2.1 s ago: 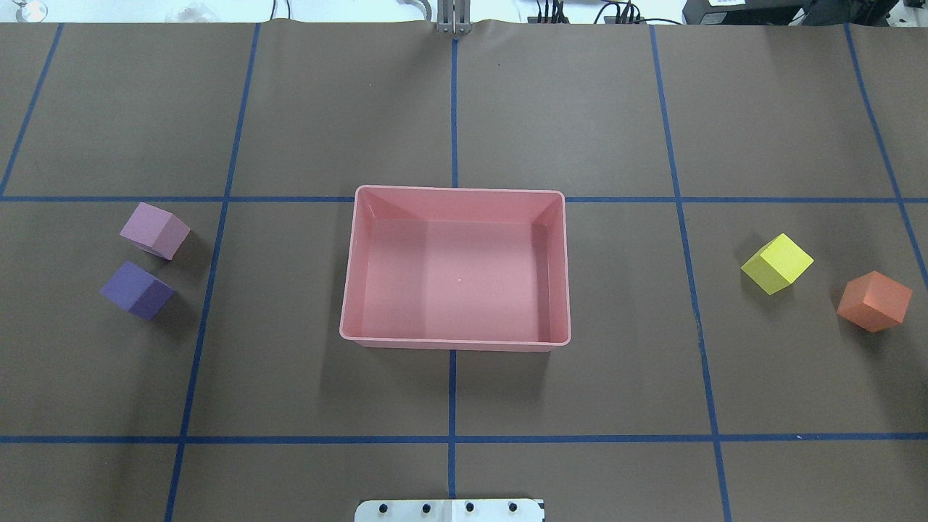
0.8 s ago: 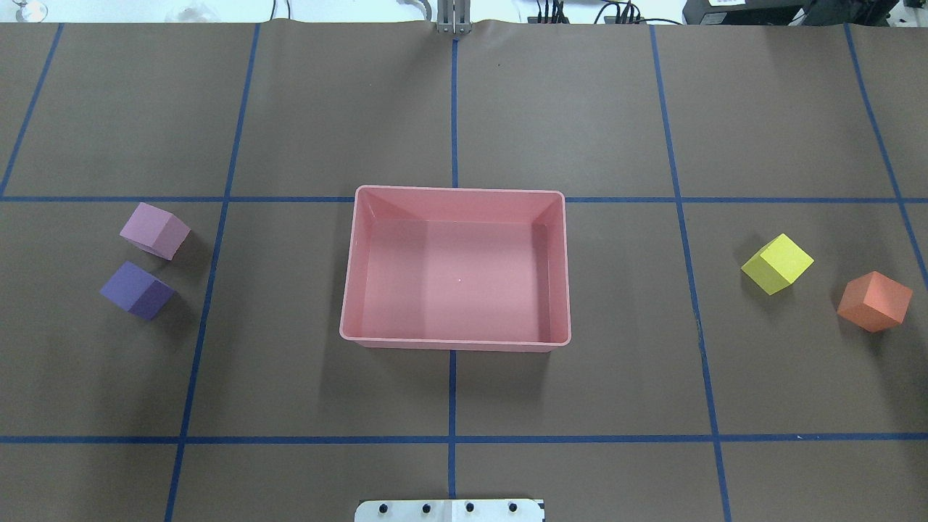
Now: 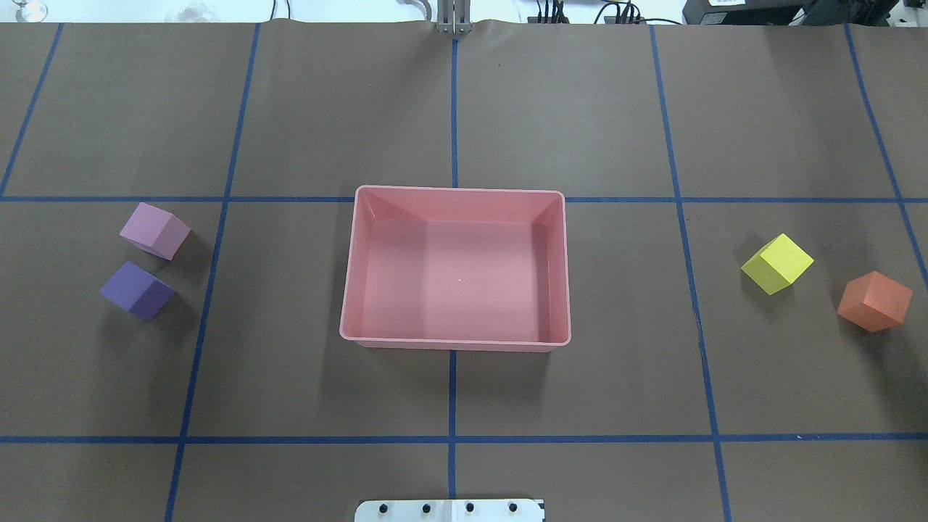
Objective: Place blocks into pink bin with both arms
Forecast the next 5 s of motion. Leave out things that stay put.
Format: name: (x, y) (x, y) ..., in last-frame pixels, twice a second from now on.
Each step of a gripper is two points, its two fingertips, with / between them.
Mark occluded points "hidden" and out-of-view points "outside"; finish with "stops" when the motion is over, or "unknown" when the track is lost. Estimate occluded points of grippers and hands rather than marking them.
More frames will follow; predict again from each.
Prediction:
purple block: (138, 291) (138, 291) (138, 291) (140, 291) (142, 291) (177, 289) (297, 269) (398, 273) (410, 282) (423, 292) (431, 299)
robot's left gripper: outside (17, 225)/(62, 243) (79, 250)/(125, 267) (107, 276)/(151, 296) (121, 285)/(156, 303) (152, 286)/(183, 299) (284, 265)/(322, 267) (386, 268)/(426, 267) (313, 250)/(378, 253) (109, 185)/(169, 213) outside/(30, 190)
robot's right gripper: outside (908, 192)/outside (895, 190)/outside (895, 190)/outside (895, 190)/outside (895, 191)/outside (893, 192)/outside (886, 195)/outside (850, 200)/(899, 183) (785, 225)/(824, 198) (769, 247)/(807, 217)

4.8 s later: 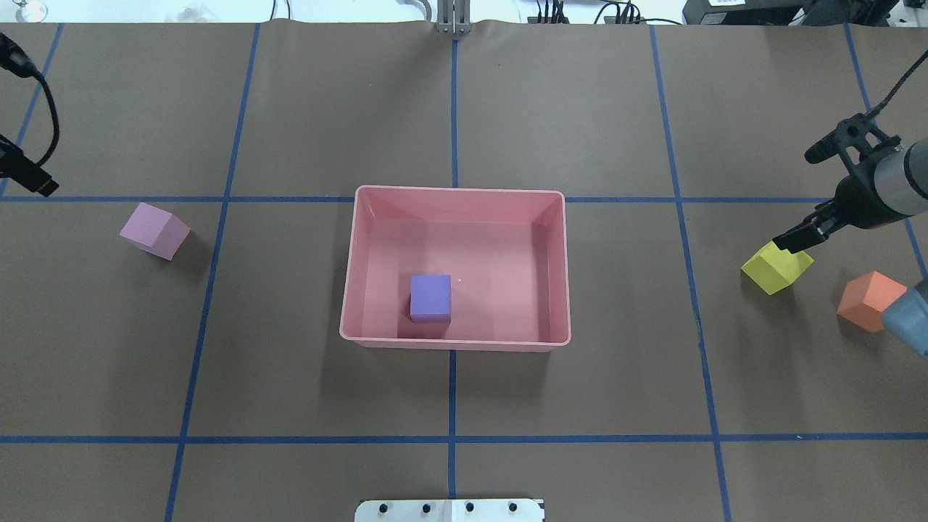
yellow block: (777, 264) (777, 264) (773, 263) (747, 253) (663, 229) (579, 218) (503, 259) (493, 255) stops
robot's left gripper: (4, 153)/(53, 189) outside/(21, 193) outside/(21, 194) outside/(22, 193) outside/(34, 187) outside/(47, 181) (8, 159)/(56, 178) (55, 167)/(100, 185) (116, 195)/(162, 210) (135, 218)/(180, 233) (160, 227)/(188, 237)
robot's right gripper: (774, 240)/(813, 210) (762, 263)/(799, 233) (759, 273)/(793, 245) (730, 255)/(754, 240) (650, 200)/(685, 196) (552, 210)/(590, 214) (482, 239)/(531, 244) (493, 232)/(556, 232) (592, 195)/(653, 184) (653, 192)/(711, 175) (721, 193)/(775, 171)

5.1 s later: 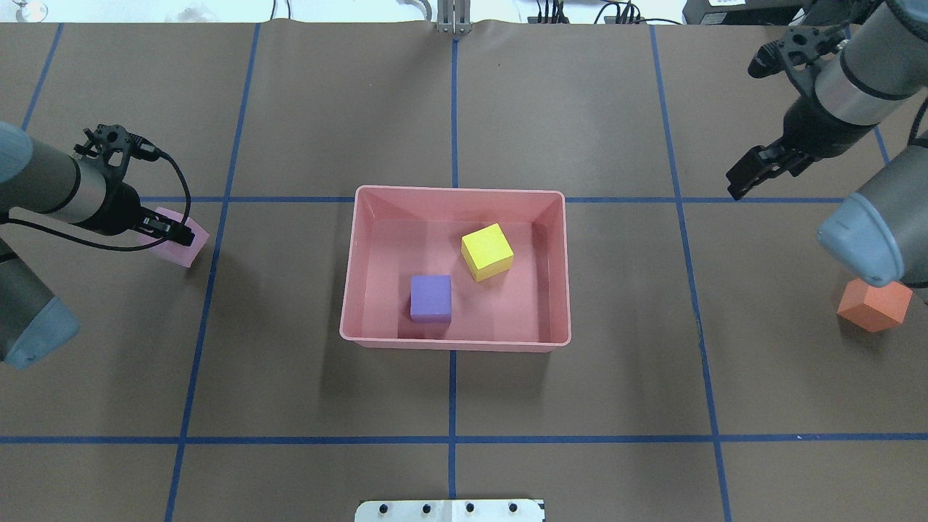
pink block: (174, 238) (258, 227) (362, 240) (389, 256) (400, 240) stops
orange block: (874, 302) (874, 302) (874, 302) (874, 302) (874, 302) (874, 302) (863, 293) (831, 271) (799, 249) (677, 195) (565, 218)
robot's left gripper: (164, 229)/(192, 238) (235, 214)/(270, 218) (348, 230)/(384, 229) (350, 229)/(411, 227) (299, 225)/(357, 235) (196, 209)/(248, 231) (188, 209)/(240, 231) (187, 209)/(240, 231) (187, 210)/(240, 231) stops
robot's right gripper: (739, 194)/(791, 172) (809, 221)/(856, 195) (860, 229)/(901, 200) (885, 238)/(921, 205) (878, 261)/(907, 224) (868, 289)/(893, 250) (866, 308)/(889, 269) (858, 309)/(878, 279) (786, 258)/(813, 241) (660, 190)/(696, 189) (529, 202)/(570, 208)

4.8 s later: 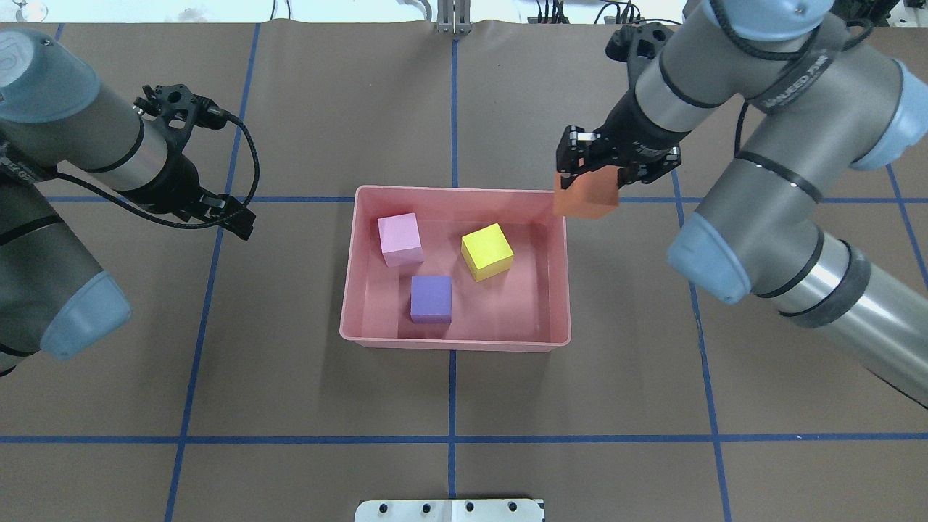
orange block: (587, 190) (521, 271) (519, 295) (523, 315) stops
robot's left gripper: (192, 215)/(247, 232) (193, 215)/(247, 233) (194, 215)/(248, 233) (178, 217)/(231, 235) (55, 183)/(108, 209) outside outside outside outside stops
robot's right gripper: (569, 183)/(609, 188) (492, 264)/(535, 269) (482, 305)/(545, 307) (540, 255)/(603, 251) (714, 194)/(771, 176) (900, 184)/outside outside outside stops

